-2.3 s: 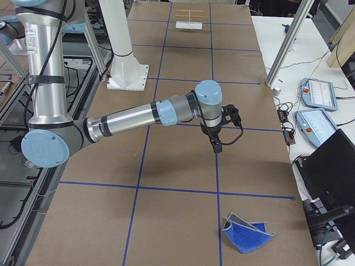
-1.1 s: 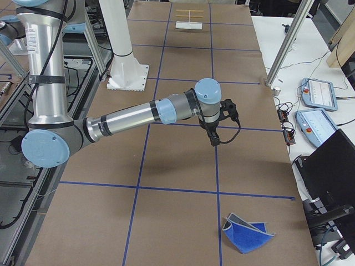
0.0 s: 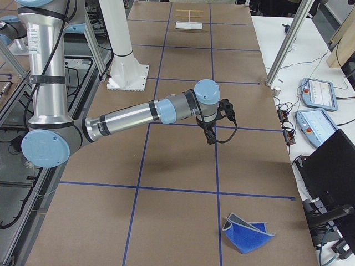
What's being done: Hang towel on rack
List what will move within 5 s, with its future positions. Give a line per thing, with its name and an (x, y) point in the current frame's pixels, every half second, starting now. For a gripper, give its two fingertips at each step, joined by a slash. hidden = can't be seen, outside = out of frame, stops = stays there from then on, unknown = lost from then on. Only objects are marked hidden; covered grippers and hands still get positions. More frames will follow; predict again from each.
robot's right gripper: (203, 124)/(210, 141) (204, 126)/(211, 143) (206, 137)/(210, 155) (217, 159)/(220, 177) (223, 173)/(222, 192) (230, 190)/(224, 207) (228, 202)/(222, 220) (235, 209)/(229, 227) (237, 212)/(233, 230) (233, 216)/(228, 233) (232, 218)/(226, 235)

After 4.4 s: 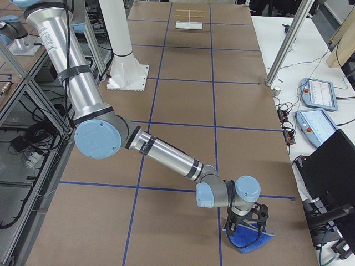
blue towel: (246, 234) (246, 234) (246, 234) (246, 234) (247, 234) (247, 234) (249, 233) (253, 223) (246, 169) (239, 118) (229, 79)
robot's left gripper: outside outside outside outside outside outside outside outside outside outside (213, 2)/(220, 1)
robot's right gripper: (233, 215)/(229, 232) (232, 218)/(227, 235) (236, 216)/(228, 232) (235, 219)/(225, 234) (233, 222)/(223, 236) (229, 227)/(224, 234) (229, 231)/(228, 231) (245, 213)/(245, 214) (257, 160)/(256, 160) (242, 100)/(242, 100) (232, 62)/(231, 62)

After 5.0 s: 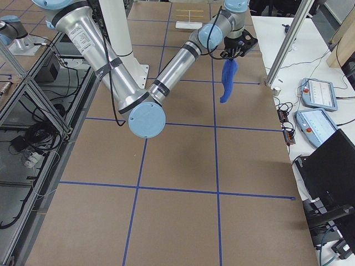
blue towel: (229, 79) (224, 66) (219, 54) (217, 46) (218, 41) (218, 38) (217, 36) (216, 35) (215, 35) (213, 36) (209, 37)
robot's left gripper: (213, 2)/(220, 1) (213, 9)/(219, 8) (212, 14)/(222, 12) (211, 18)/(224, 16) (209, 17)/(222, 14) (208, 20)/(222, 16) (208, 20)/(222, 17) (210, 21)/(219, 19) (211, 22)/(215, 21) (213, 22)/(213, 22) (212, 21)/(212, 21)
robot's right gripper: (232, 62)/(231, 62) (225, 44)/(225, 44) (219, 33)/(219, 34) (218, 25)/(218, 25) (219, 21)/(219, 22) (219, 18)/(218, 18) (218, 16)/(218, 16) (217, 15)/(217, 15) (217, 15)/(216, 15) (217, 15)/(216, 15) (217, 17)/(212, 20)

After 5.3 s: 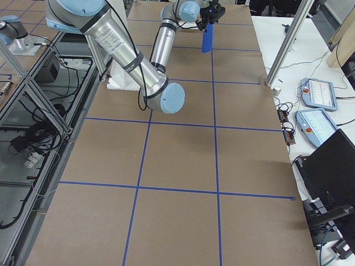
blue towel: (207, 37) (206, 34) (203, 28) (198, 20) (194, 14) (192, 12) (190, 11) stops
robot's left gripper: (209, 20)/(209, 20) (203, 17)/(203, 17) (198, 13)/(198, 13) (192, 9)/(192, 9) (193, 6)/(193, 6) (190, 6)/(190, 6) (186, 5)/(186, 5) (186, 2)/(186, 2) stops
robot's right gripper: (216, 23)/(206, 32) (219, 31)/(207, 43) (222, 54)/(214, 67) (219, 75)/(214, 88) (219, 78)/(214, 92) (219, 77)/(214, 91) stops

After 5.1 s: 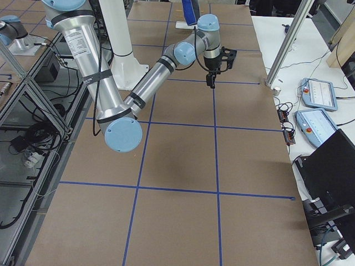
blue towel: (191, 9) (191, 12) (191, 15) stops
robot's left gripper: (188, 3)/(188, 3) (188, 3)/(188, 3) (188, 2)/(189, 2) outside outside outside outside outside stops
robot's right gripper: (218, 75)/(213, 88) (218, 75)/(213, 88) (218, 75)/(213, 88) (219, 77)/(215, 91) (219, 98)/(218, 112) (214, 127)/(219, 142) (197, 147)/(204, 164) (196, 144)/(202, 161) (194, 150)/(199, 167) (190, 159)/(195, 176) (191, 158)/(196, 175)

